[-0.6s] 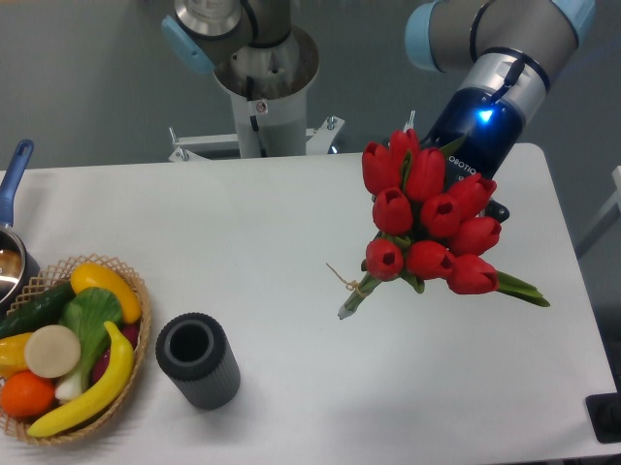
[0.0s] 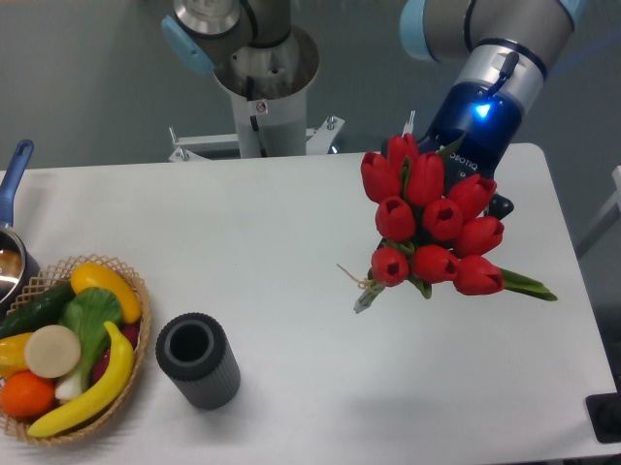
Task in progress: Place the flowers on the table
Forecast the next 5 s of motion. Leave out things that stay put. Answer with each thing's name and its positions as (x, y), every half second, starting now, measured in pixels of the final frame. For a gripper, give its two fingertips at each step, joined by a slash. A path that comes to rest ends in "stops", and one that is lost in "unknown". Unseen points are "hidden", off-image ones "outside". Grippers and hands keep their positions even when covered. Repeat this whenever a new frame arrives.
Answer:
red tulip bouquet: (432, 227) (419, 255) (406, 282) (390, 292) (375, 298) (361, 307) (347, 316) (344, 323) (344, 330) stops
gripper: (418, 270)/(380, 250) (453, 263)/(414, 252) (432, 288)/(399, 282) (418, 287)/(392, 281) (398, 293)/(377, 284) (381, 307)/(363, 296) (365, 318)/(347, 307) (366, 324)/(335, 304) (379, 319)/(336, 295) (441, 318)/(374, 303) (476, 263)/(405, 248)

